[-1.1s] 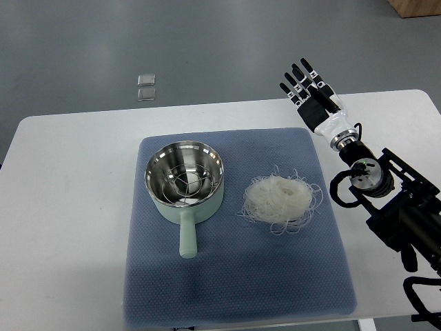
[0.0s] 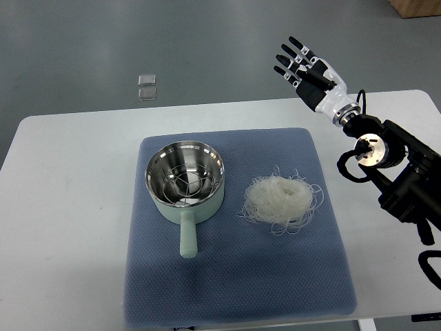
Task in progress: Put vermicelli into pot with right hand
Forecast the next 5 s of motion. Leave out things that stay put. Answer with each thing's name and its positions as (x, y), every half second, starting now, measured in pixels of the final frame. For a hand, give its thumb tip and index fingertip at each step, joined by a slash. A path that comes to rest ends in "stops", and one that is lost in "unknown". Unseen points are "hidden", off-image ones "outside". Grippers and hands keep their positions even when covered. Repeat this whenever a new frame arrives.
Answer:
white vermicelli bundle: (280, 200) (280, 200) (280, 200) (280, 200) (280, 200) (280, 200) (279, 203) (284, 183) (297, 129) (291, 86) (254, 110)
right robot hand: (299, 73)/(291, 39) (258, 118)/(232, 79) (274, 145)/(239, 120) (291, 181)/(253, 160) (289, 192)/(254, 167) (287, 203)/(255, 174) (280, 214)/(254, 186) (279, 197)/(257, 169) (287, 138)/(264, 110) (276, 93)/(254, 64) (243, 117)/(223, 88)

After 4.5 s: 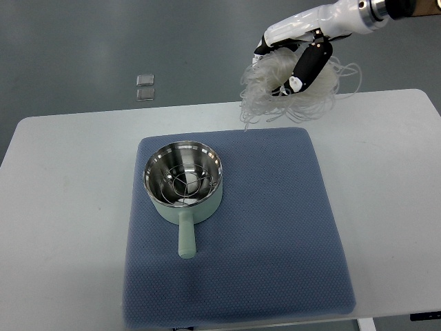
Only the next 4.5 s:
white vermicelli bundle: (291, 85) (254, 110) (218, 134) (187, 155) (178, 160) (180, 162) (183, 163) stops
right robot hand: (276, 93)/(254, 64) (242, 117)/(223, 88) (209, 140)/(191, 112) (177, 157)/(157, 125) (148, 144)/(116, 97) (188, 150)/(157, 107) (228, 156)/(197, 118) (269, 126)/(242, 87) (256, 27)/(265, 1) (329, 69)/(327, 42)

